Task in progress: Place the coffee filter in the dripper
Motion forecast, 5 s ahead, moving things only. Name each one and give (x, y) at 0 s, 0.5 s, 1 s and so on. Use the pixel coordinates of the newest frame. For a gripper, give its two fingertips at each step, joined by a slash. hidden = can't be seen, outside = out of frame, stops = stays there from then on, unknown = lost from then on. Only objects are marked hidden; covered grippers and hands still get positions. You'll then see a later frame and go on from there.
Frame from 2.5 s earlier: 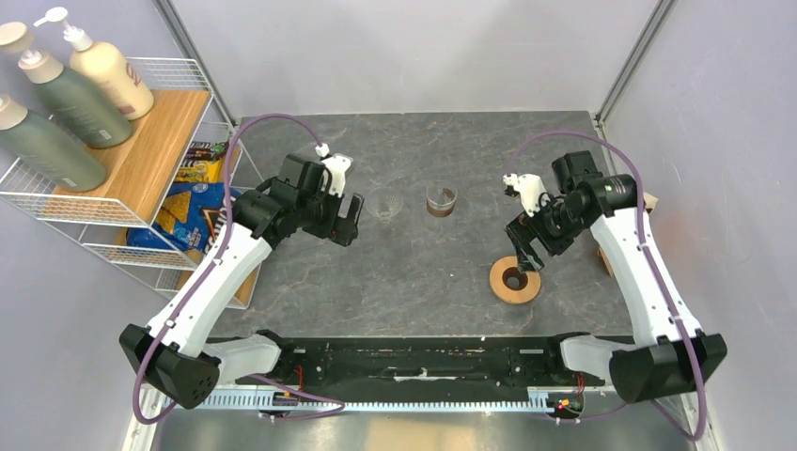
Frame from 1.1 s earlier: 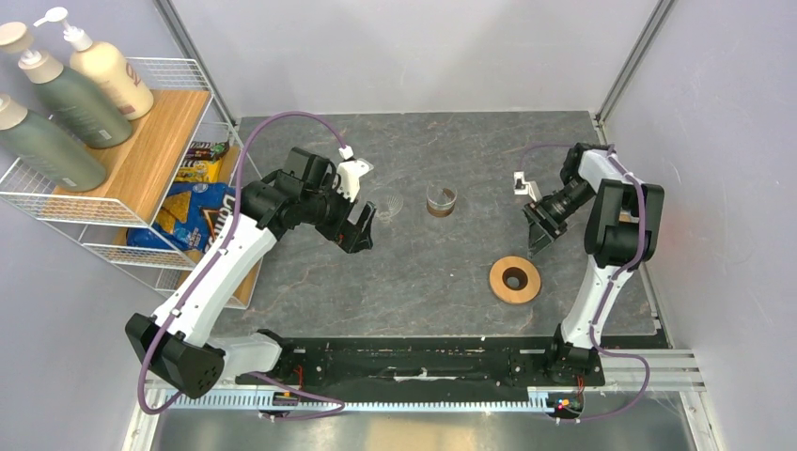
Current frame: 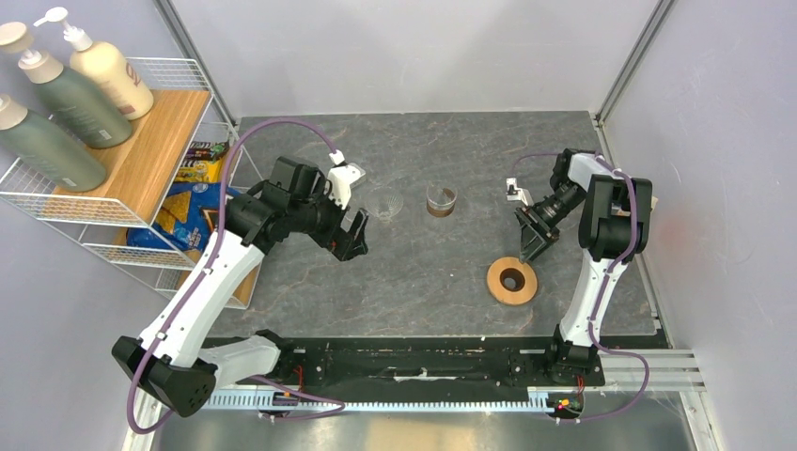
wooden ring holder: (512, 280) (511, 280) (508, 282) (491, 252) (473, 218) (458, 196) (453, 182) (448, 173) (444, 187) stops
robot's left gripper: (341, 227)/(366, 249) (341, 228)/(366, 250) (340, 229)/(365, 252) (337, 229)/(362, 251) (332, 214)/(359, 237) (347, 200)/(372, 219) (350, 192)/(375, 210) (356, 186)/(379, 204) stops
robot's right gripper: (520, 261)/(529, 259) (519, 266)/(527, 265) (516, 270)/(520, 271) (511, 247)/(511, 247) (495, 201)/(495, 201) (473, 189)/(473, 189) (459, 161)/(459, 161) (466, 174)/(466, 174) (462, 186)/(462, 186) stops

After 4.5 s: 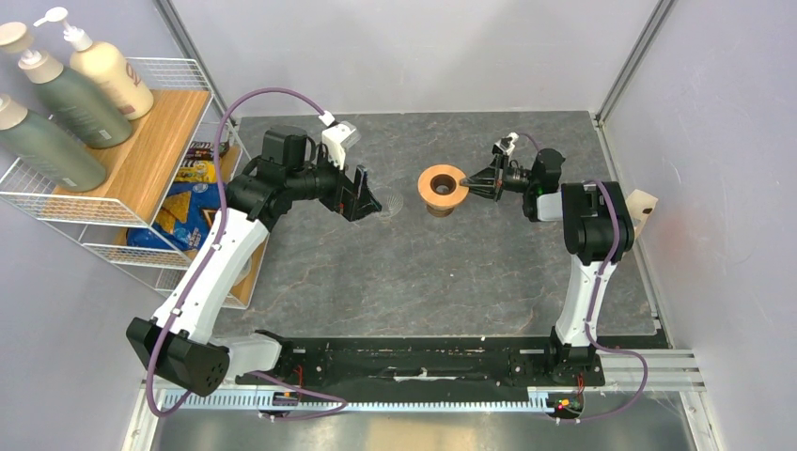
robot's left gripper: (357, 189)/(380, 206) (357, 191)/(380, 208) (357, 192)/(380, 209) (349, 193)/(373, 207) (351, 198)/(374, 203) (351, 196)/(374, 200) (346, 198)/(368, 201) (345, 198)/(366, 200) (345, 198)/(366, 201) (353, 207)/(370, 207) (365, 209)/(370, 208)
robot's right gripper: (460, 186)/(460, 186) (459, 190)/(459, 191) (459, 186)/(461, 202) (481, 184)/(485, 200) (495, 196)/(510, 197) (481, 221)/(492, 207) (470, 223)/(479, 206) (462, 217)/(470, 201) (462, 219)/(473, 200) (499, 198)/(518, 176) (507, 187)/(535, 169)

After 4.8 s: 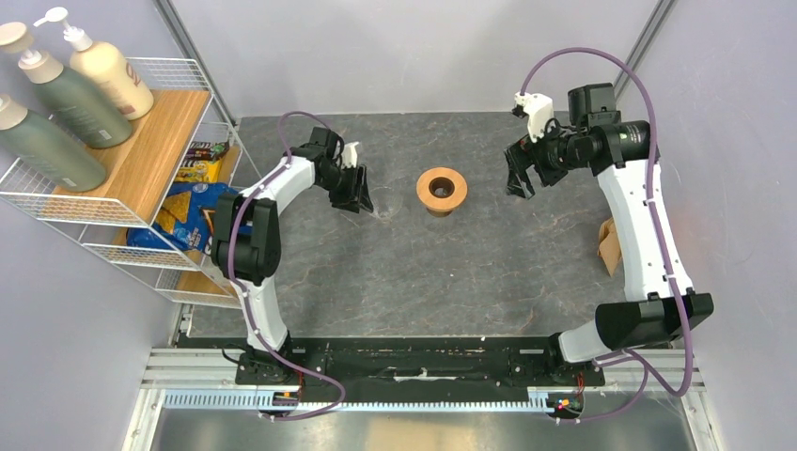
clear glass dripper: (384, 206) (381, 181) (404, 175) (432, 175) (442, 174) stops
robot's left gripper: (359, 210)/(372, 209) (368, 190)/(368, 190) (398, 153)/(398, 153) (425, 173)/(425, 173) (427, 173)/(427, 173) (428, 173)/(428, 173) (419, 173)/(436, 172) (400, 164)/(415, 163) (410, 169)/(422, 169) (418, 170)/(428, 170) (422, 171)/(429, 171)
robot's right gripper: (507, 190)/(533, 169) (504, 185)/(533, 171) (497, 183)/(526, 174) (498, 184)/(527, 177) (499, 185)/(528, 178) (499, 186)/(528, 180) (495, 186)/(523, 180) (473, 175)/(490, 174) (461, 177)/(474, 176) (457, 173)/(466, 172) (456, 168)/(462, 167)

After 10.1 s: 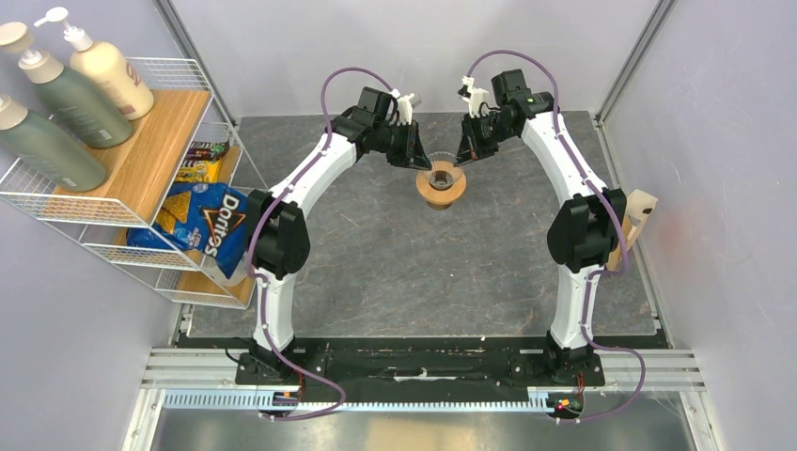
robot's left gripper: (429, 169)/(430, 169) (428, 169)/(431, 169) (424, 172)/(433, 171) (420, 176)/(433, 175) (415, 178)/(437, 177) (410, 165)/(434, 166) (405, 140)/(430, 146) (403, 147)/(429, 151) (400, 142)/(424, 141) (392, 142)/(415, 136) (389, 145)/(412, 138)
robot's right gripper: (457, 165)/(457, 165) (456, 165)/(457, 165) (453, 177)/(460, 176) (449, 178)/(462, 176) (448, 179)/(468, 176) (470, 163)/(494, 156) (553, 209)/(591, 196) (592, 258)/(631, 250) (585, 250)/(618, 246) (595, 248)/(619, 247) (601, 245)/(620, 245)

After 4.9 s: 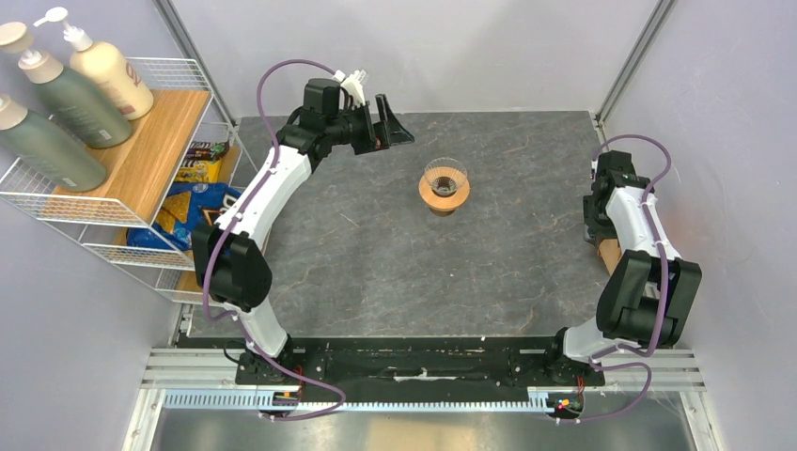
brown paper coffee filter: (613, 247) (614, 248) (619, 248) (625, 235) (593, 155) (512, 140) (487, 156) (468, 199) (454, 204) (451, 143) (452, 147)
robot's left gripper: (389, 145)/(412, 138) (388, 146)/(410, 139) (387, 145)/(409, 138) (387, 143)/(409, 135) (393, 133)/(413, 131) (443, 126)/(456, 118) (435, 123)/(450, 128) (451, 160)/(451, 198) (461, 200)/(461, 200) (447, 136)/(447, 136) (447, 141)/(447, 141)
robot's right gripper: (599, 245)/(619, 245) (606, 248)/(616, 247) (617, 252)/(617, 252) (639, 229)/(639, 229) (602, 167)/(602, 167) (527, 154)/(527, 154) (515, 167)/(515, 167) (495, 199)/(495, 199) (488, 196)/(488, 195) (473, 188)/(489, 153) (462, 168)/(472, 143)

